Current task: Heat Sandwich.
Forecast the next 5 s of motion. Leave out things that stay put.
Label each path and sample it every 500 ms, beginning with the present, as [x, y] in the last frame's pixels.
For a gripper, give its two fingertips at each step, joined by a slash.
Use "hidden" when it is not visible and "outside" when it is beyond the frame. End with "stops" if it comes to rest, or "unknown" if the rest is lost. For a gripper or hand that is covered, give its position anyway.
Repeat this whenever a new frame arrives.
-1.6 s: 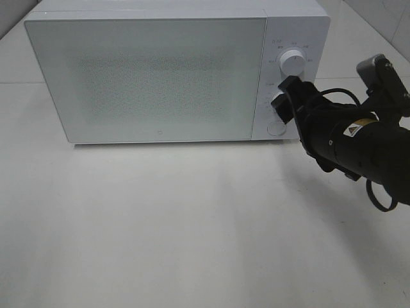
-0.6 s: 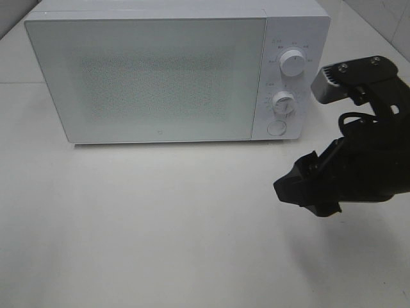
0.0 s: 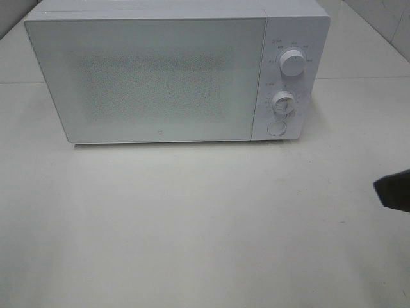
black robot gripper: [377, 183]/[383, 196] outside outside outside outside outside outside [392, 62]/[391, 76] [362, 88]/[365, 112] [350, 123]/[349, 152] [312, 145]/[305, 176]

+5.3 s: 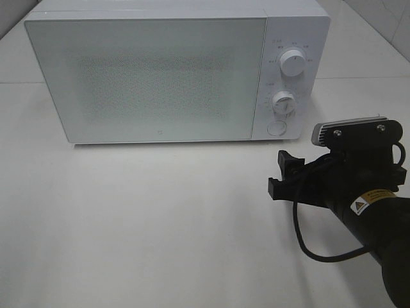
black robot gripper: [283, 155]/[272, 187] [289, 150]/[278, 179] [305, 134]/[293, 154] [309, 134]/[305, 168] [308, 152]/[310, 168] [307, 155]/[310, 167] [294, 145]/[296, 155] [279, 134]/[280, 141] [276, 125]/[277, 133] stops

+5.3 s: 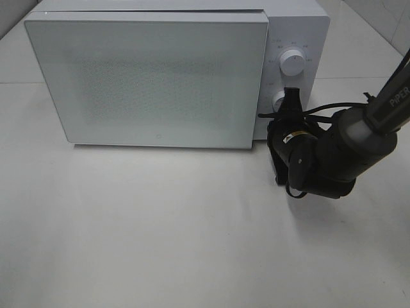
white microwave door: [152, 82] [127, 122] [100, 142] [94, 146] stops
black robot gripper: [275, 123]/[275, 131] [275, 123]/[275, 131] [275, 123]/[275, 131] [275, 123]/[276, 131] [276, 123]/[276, 130] [274, 121]/[276, 132] [263, 113]/[271, 140] [252, 105]/[266, 148] [255, 104]/[266, 152] [279, 113]/[274, 149] [292, 114]/[281, 153]

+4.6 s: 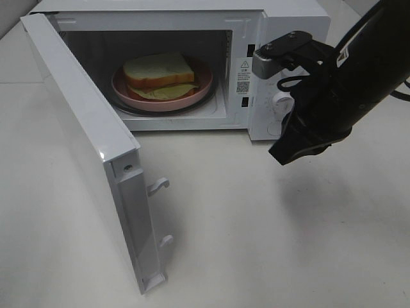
black robot gripper: [283, 114]/[275, 149] [294, 114]/[282, 154] [298, 117]/[287, 159] [289, 114]/[279, 156] [279, 110]/[271, 153] [252, 103]/[246, 142] [222, 95]/[217, 130] [198, 90]/[194, 121] [184, 90]/[179, 120] [177, 93]/[172, 119] [177, 98]/[174, 114]

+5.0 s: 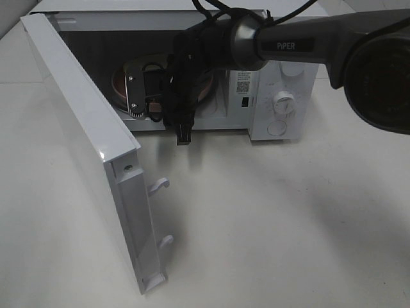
pink plate: [163, 84] [165, 84] [166, 84] [167, 89] [168, 97] [168, 106] [174, 113] [188, 119] [222, 130] [273, 143] [325, 156]
sandwich: [160, 76] [162, 77] [163, 77] [164, 83] [163, 90] [161, 99] [166, 105] [183, 110] [218, 120] [269, 131] [319, 143]
black robot gripper: [177, 98]/[174, 114] [179, 99]/[177, 111] [181, 100]/[180, 109] [187, 102]/[186, 111] [196, 106]/[194, 115] [208, 112]/[205, 121] [224, 118]/[221, 127] [246, 126]/[242, 136] [279, 145]/[277, 157] [319, 172]/[321, 186] [360, 198]/[366, 216]

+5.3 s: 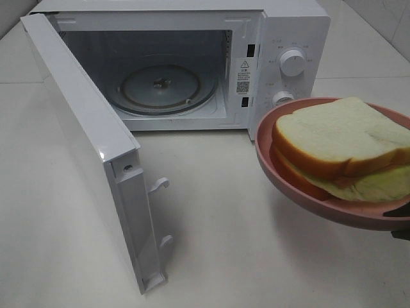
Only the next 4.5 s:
pink plate: [356, 164] [380, 149] [405, 134] [409, 135] hidden hidden hidden hidden hidden [409, 191]
sandwich: [349, 150] [377, 135] [404, 120] hidden hidden hidden hidden hidden hidden [409, 178]
black robot gripper: [384, 214]/[393, 234] outside outside outside outside outside outside outside outside [395, 180]/[388, 191]

